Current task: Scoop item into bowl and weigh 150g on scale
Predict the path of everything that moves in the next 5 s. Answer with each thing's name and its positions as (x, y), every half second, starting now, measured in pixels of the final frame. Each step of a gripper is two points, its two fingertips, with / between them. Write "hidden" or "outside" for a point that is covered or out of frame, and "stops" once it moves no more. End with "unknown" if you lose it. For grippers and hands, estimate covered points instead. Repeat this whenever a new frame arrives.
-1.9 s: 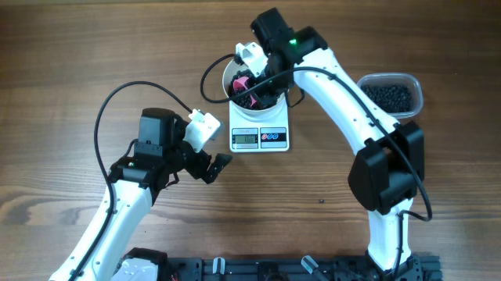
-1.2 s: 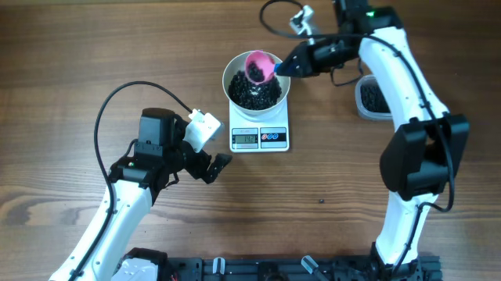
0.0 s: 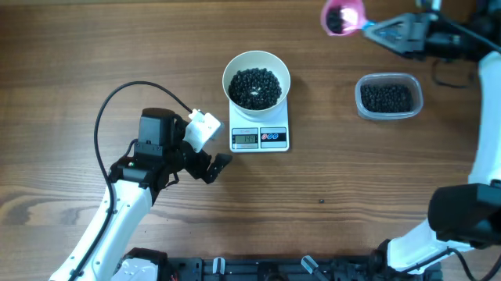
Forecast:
pink scoop with blue handle: (352, 20) (303, 36) (275, 49) (273, 53) (274, 51) (273, 49) (272, 46) (282, 38) (294, 30) (338, 33) (414, 49)
right gripper: (364, 32)/(366, 27) (313, 45)/(315, 41) (282, 57)/(283, 52) (277, 59)/(278, 54) (278, 57)/(280, 52) (278, 57)/(280, 52) (277, 55)/(280, 51) (289, 48)/(292, 43) (302, 40)/(304, 35) (347, 43)/(348, 39) (417, 64)/(418, 59)

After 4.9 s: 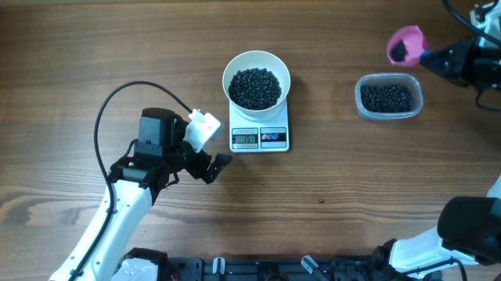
pink scoop with blue handle: (414, 49) hidden hidden hidden (257, 70) (260, 71) (263, 72) (261, 74) (257, 76) (258, 78) (265, 74)
right gripper: (420, 60)/(422, 55) (402, 78)/(404, 73) (376, 91)/(378, 86) (322, 83)/(323, 78) (268, 75)/(269, 70) (259, 74)/(259, 69) (260, 75)/(260, 69) (258, 77)/(258, 72) (255, 80)/(255, 74) (257, 81)/(257, 75) (267, 77)/(267, 72)

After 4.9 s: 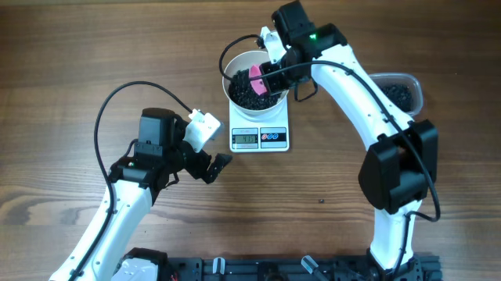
pink scoop with blue handle: (262, 80) (274, 53) (320, 37) (400, 60) (422, 83) (391, 75) (339, 49) (270, 62) (257, 73) (256, 76) (259, 78)
right gripper: (265, 81)/(264, 76) (278, 61)/(279, 55) (325, 47)/(327, 42) (401, 69)/(403, 65) (417, 87)/(420, 82) (383, 76)/(384, 71) (335, 53)/(334, 47) (269, 64)/(268, 59) (255, 76)/(255, 70) (254, 79)/(254, 73) (259, 80)/(258, 74)

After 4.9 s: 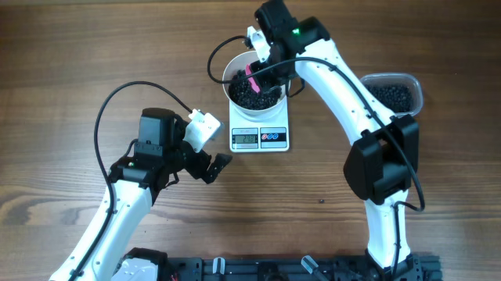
pink scoop with blue handle: (258, 78) (263, 75) (266, 73) (268, 70) (270, 66) (271, 63) (272, 59) (274, 59) (276, 59) (274, 61) (271, 63)
right gripper: (258, 80)/(257, 75) (265, 77)/(265, 72) (269, 74)/(268, 69) (271, 71)/(270, 66) (273, 68)/(272, 63) (271, 67)/(271, 61) (269, 65)/(270, 59) (277, 64)/(277, 58) (280, 63)/(280, 58) (276, 65)/(276, 60) (268, 69)/(269, 63)

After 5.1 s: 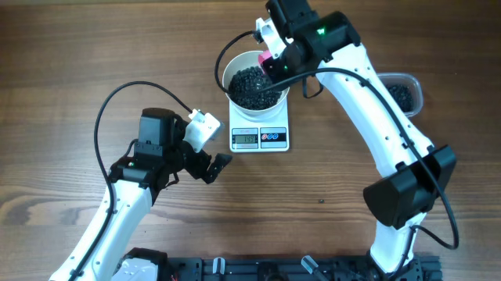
pink scoop with blue handle: (270, 63) (267, 64) (264, 64) (263, 63) (264, 65) (290, 54) (361, 52) (414, 83) (402, 95) (394, 94) (393, 102)
right gripper: (266, 69)/(268, 64) (264, 71)/(266, 66) (261, 71)/(264, 66) (263, 69)/(265, 65) (268, 69)/(269, 64) (297, 60)/(297, 55) (367, 59)/(368, 54) (413, 85)/(415, 80) (395, 94)/(398, 89) (400, 100)/(401, 93) (417, 113)/(416, 99)

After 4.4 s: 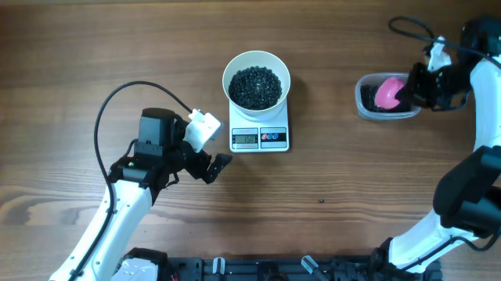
pink scoop with blue handle: (395, 93) (393, 100) (392, 108) stops
left gripper: (210, 125)/(232, 158) (210, 125)/(232, 158) (210, 125)/(232, 158) (210, 125)/(232, 158) (210, 125)/(232, 158) (210, 125)/(232, 158) (210, 125)/(232, 158) (210, 125)/(232, 158) (210, 125)/(232, 158) (210, 125)/(232, 158) (189, 113)/(222, 138)
right gripper: (396, 98)/(398, 92) (414, 111)/(413, 98) (431, 124)/(429, 103) (419, 125)/(436, 111) (406, 127)/(443, 118) (394, 128)/(450, 126) (379, 134)/(430, 131) (364, 140)/(410, 137) (356, 144)/(401, 139) stops

